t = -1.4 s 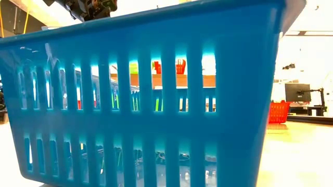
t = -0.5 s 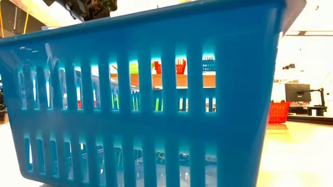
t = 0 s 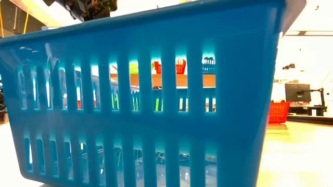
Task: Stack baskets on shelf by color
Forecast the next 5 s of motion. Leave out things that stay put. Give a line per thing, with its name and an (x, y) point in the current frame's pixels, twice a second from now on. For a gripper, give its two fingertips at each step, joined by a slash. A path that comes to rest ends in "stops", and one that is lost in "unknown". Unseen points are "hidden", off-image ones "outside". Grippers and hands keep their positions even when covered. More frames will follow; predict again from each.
left gripper: (119, 55)/(127, 52) (119, 55)/(127, 52) (119, 55)/(127, 52) (119, 55)/(127, 52) (119, 55)/(127, 53) (113, 63)/(128, 59) (106, 75)/(130, 69) (104, 84)/(128, 78) (103, 93)/(126, 88) (101, 102)/(124, 97) (107, 99)/(118, 96)
right gripper: (221, 61)/(224, 62) (223, 55)/(228, 56) (224, 48)/(231, 50) (226, 42)/(234, 44) (229, 35)/(234, 37) stops

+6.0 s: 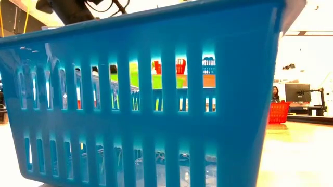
green plastic basket: (146, 94) hidden hidden hidden hidden hidden hidden (135, 60) (135, 63) (134, 63) (132, 63)
left gripper: (111, 86)/(114, 85) (114, 70)/(117, 69) (118, 54)/(120, 53) (121, 38)/(123, 37) (122, 34)/(125, 33) (121, 40)/(124, 39) (120, 48)/(122, 47) (118, 57)/(121, 56) (117, 59)/(120, 58) (114, 60)/(121, 57) (110, 59)/(123, 55)

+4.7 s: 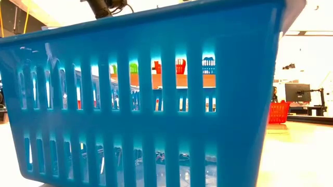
left gripper: (111, 60)/(123, 56) (110, 58)/(123, 54) (111, 53)/(124, 49) (117, 43)/(127, 40) (123, 35)/(129, 33) (126, 31)/(130, 28) (129, 28)/(131, 25) stops
right gripper: (229, 34)/(234, 35) (229, 34)/(234, 35) (229, 34)/(234, 35) (229, 34)/(234, 35) (229, 34)/(234, 35) (229, 34)/(234, 35) (229, 34)/(236, 36) (231, 34)/(245, 38) (233, 34)/(255, 40) (236, 42)/(261, 49) (238, 49)/(265, 57)

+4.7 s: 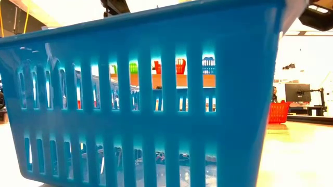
blue plastic basket: (148, 101) (148, 101) (148, 101) (155, 98) (181, 85) (190, 56) (199, 26) (203, 21) (204, 27) (206, 35) (208, 45)
right gripper: (237, 46)/(263, 53) (239, 52)/(266, 59) (248, 63)/(270, 70) (257, 87)/(265, 91) (238, 75)/(244, 77) (228, 47)/(234, 49) (218, 19)/(223, 20) (215, 14)/(219, 16) (216, 23)/(219, 24) (219, 32)/(221, 33) (220, 40)/(222, 42)

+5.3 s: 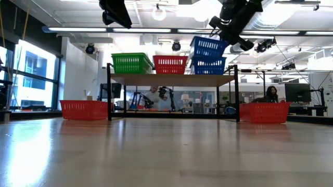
blue plastic basket: (209, 48) (212, 53) (212, 57) (212, 61) stops
left gripper: (129, 29)/(131, 27) (129, 29)/(131, 27) (129, 29)/(131, 27) (129, 29)/(131, 27) (126, 31)/(129, 29) (119, 36)/(122, 34) (112, 41)/(116, 39) (100, 51)/(105, 50) (84, 66)/(92, 65) (69, 81)/(80, 80) (65, 92)/(76, 91)
right gripper: (220, 43)/(222, 45) (222, 48)/(224, 49) (220, 49)/(223, 51) (218, 50)/(222, 52) (219, 48)/(224, 51) (226, 44)/(231, 47) (232, 41)/(237, 42) (233, 39)/(238, 41) (231, 38)/(236, 41) stops

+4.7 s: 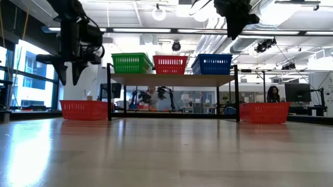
red plastic basket: (85, 110) (85, 110) (85, 110) (85, 110) (86, 110) (87, 94) (92, 62) (99, 37) (107, 25) (119, 16) (129, 15)
left gripper: (64, 86)/(74, 86) (66, 96)/(77, 95) (66, 103)/(77, 102) (68, 106)/(76, 106) (70, 106)/(72, 106) (74, 88)/(76, 88) (79, 57)/(81, 56) (87, 33)/(89, 32) (95, 22)/(97, 21) (107, 15)/(109, 13) (117, 14)/(120, 12)
right gripper: (229, 38)/(234, 41) (229, 38)/(234, 41) (229, 38)/(234, 41) (227, 37)/(232, 39) (227, 37)/(232, 39) (224, 36)/(228, 39) (223, 36)/(227, 38) (215, 29)/(219, 32) (209, 13)/(213, 15) outside (189, 5)/(192, 7)

